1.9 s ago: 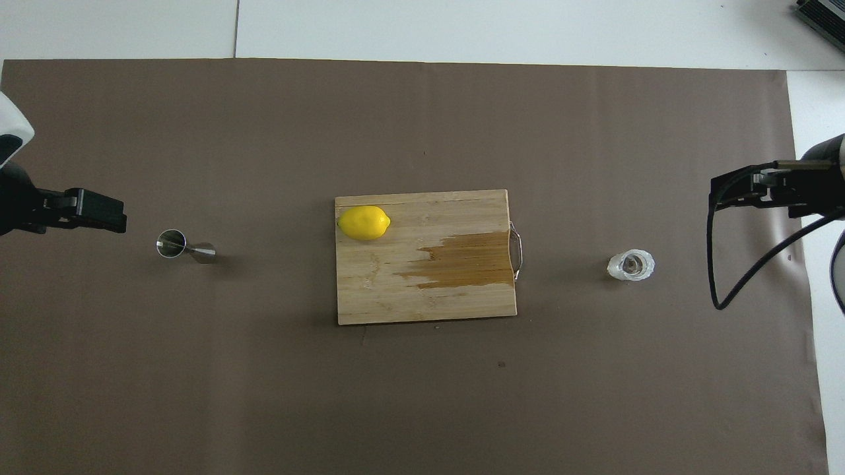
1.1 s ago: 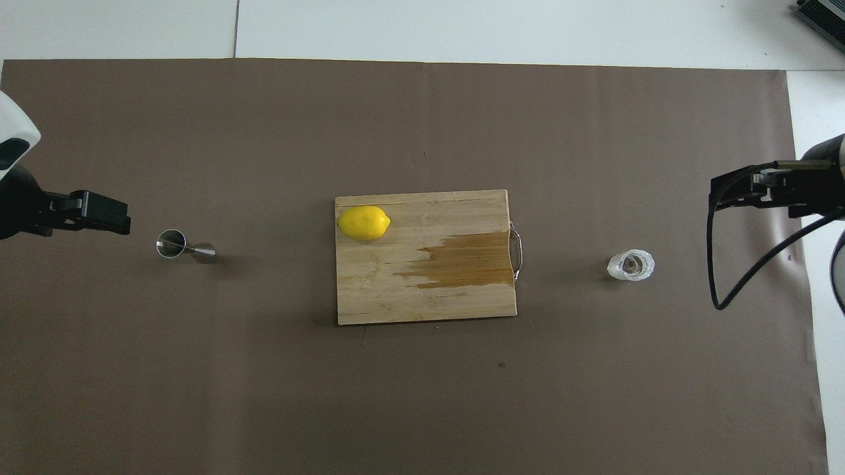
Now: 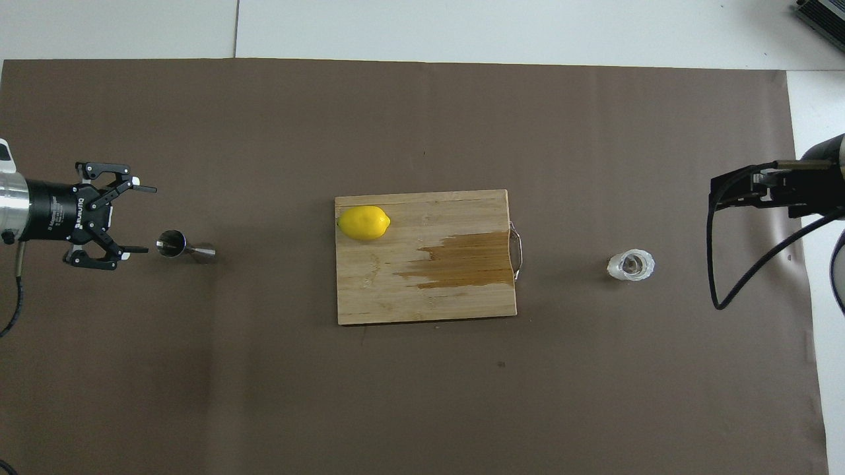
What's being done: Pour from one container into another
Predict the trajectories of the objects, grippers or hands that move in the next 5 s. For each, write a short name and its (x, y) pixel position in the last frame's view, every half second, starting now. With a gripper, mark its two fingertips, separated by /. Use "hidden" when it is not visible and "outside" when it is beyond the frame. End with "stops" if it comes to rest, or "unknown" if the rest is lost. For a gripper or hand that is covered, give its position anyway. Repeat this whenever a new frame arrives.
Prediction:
steel jigger: (186, 247) (186, 247) (186, 247) (186, 247) (186, 247) (185, 246) (188, 237) (222, 198) (325, 187) (442, 222) (485, 242)
robot's left gripper: (149, 192)/(142, 247) (149, 208)/(160, 260) (156, 218)/(176, 264) (155, 219)/(179, 261) (160, 219)/(183, 256) (166, 223)/(183, 250) (168, 218)/(182, 240) (208, 173)/(222, 198) (318, 161)/(336, 186) (439, 204)/(456, 229) (480, 223)/(494, 247)

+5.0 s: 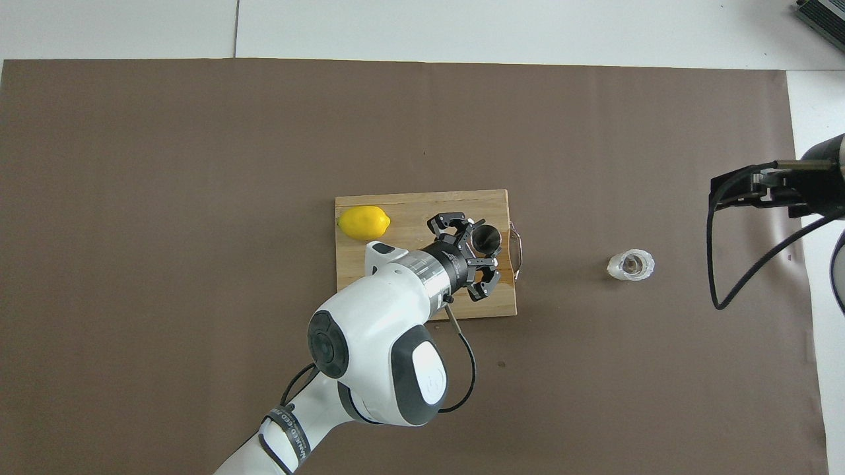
robot's left gripper: (479, 222)/(494, 246) (480, 229)/(493, 253) (470, 216)/(495, 262) (437, 169)/(459, 223) (349, 130)/(360, 188) (333, 162)/(305, 209) (277, 204)/(223, 219) (184, 222)/(123, 220) (118, 228)/(45, 225) (113, 236)/(40, 233) (117, 238)/(44, 235)
robot's right gripper: (792, 208)/(716, 202) (792, 208)/(716, 202) (792, 208)/(716, 202) (792, 208)/(716, 202) (792, 209)/(715, 203) (782, 207)/(707, 214) (736, 207)/(694, 256) (675, 207)/(674, 264) (650, 209)/(664, 258) (637, 230)/(655, 276) (637, 237)/(654, 282)

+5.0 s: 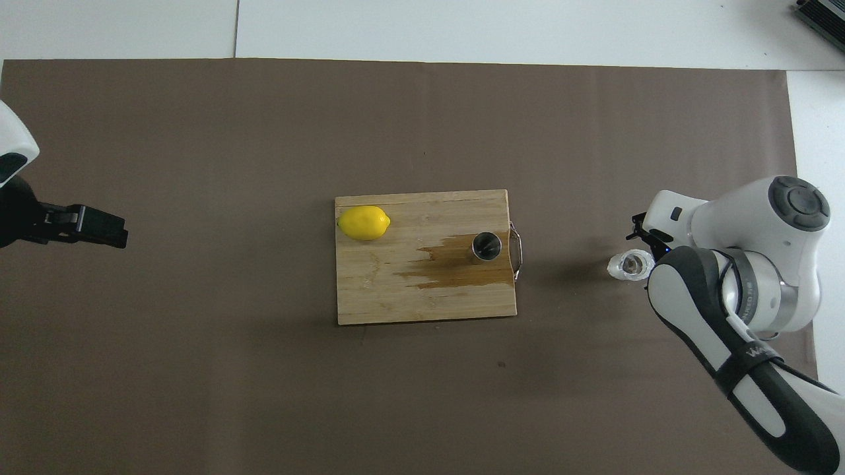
small clear glass: (631, 265) (631, 265) (629, 267) (624, 252) (605, 240) (578, 234) (560, 232) hidden hidden hidden (524, 221)
robot's right gripper: (637, 237)/(654, 283) (630, 244)/(645, 289) (631, 251)/(641, 284) (636, 241)/(641, 266) (605, 224)/(607, 250) (584, 220)/(584, 247) (564, 218)/(565, 246) (547, 215)/(549, 243) (542, 209)/(547, 237) (532, 208)/(539, 235) (515, 207)/(525, 233)

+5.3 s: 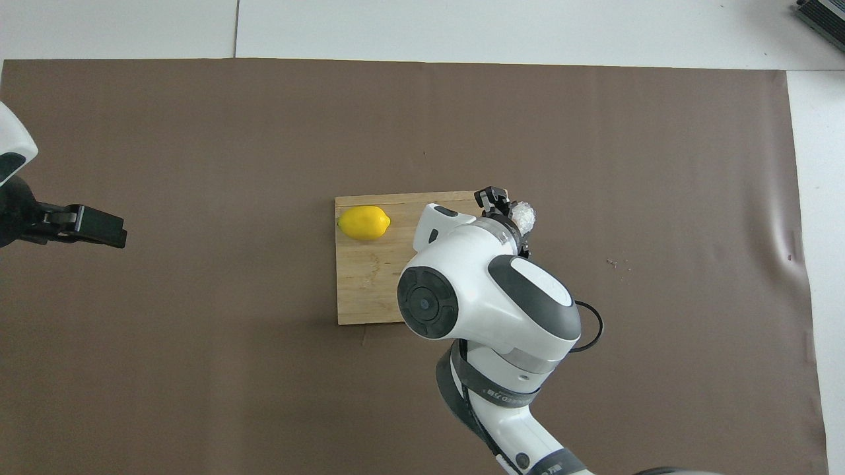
small clear glass: (519, 219) (514, 224) (515, 221) (516, 219) (517, 219) (524, 225) (531, 231) hidden (565, 227) (599, 239) (613, 256)
robot's right gripper: (515, 204)/(526, 230) (508, 210)/(520, 235) (511, 205)/(524, 230) (512, 202)/(525, 227) (512, 202)/(525, 228) (527, 209)/(536, 236) (526, 218)/(531, 246) (536, 216)/(539, 243) (575, 210)/(578, 236) (613, 223)/(615, 248) (618, 244)/(622, 268)

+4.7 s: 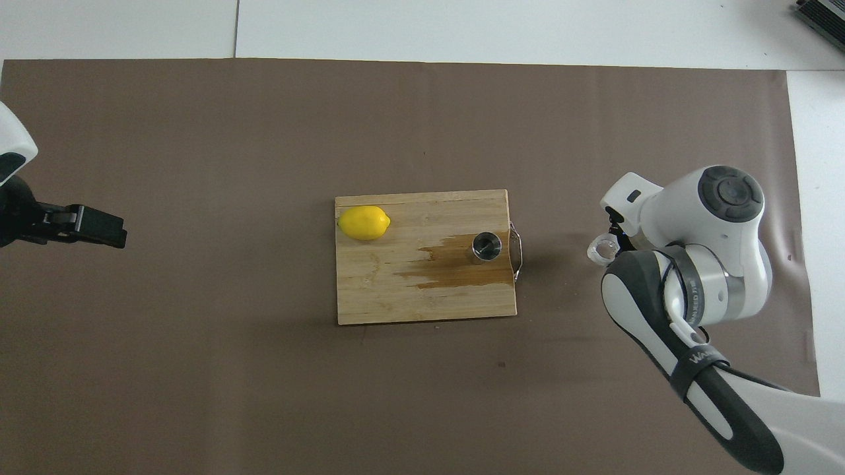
small clear glass: (606, 249) (619, 261) (639, 262) (645, 260) stops
robot's right gripper: (614, 236)/(616, 261) (628, 247)/(632, 271) (647, 249)/(653, 273) (659, 222)/(670, 269) (679, 169)/(672, 224) (660, 150)/(623, 199) (714, 167)/(650, 191) (773, 198)/(696, 196) (776, 232)/(699, 228) (783, 228)/(705, 224) (785, 217)/(707, 212)

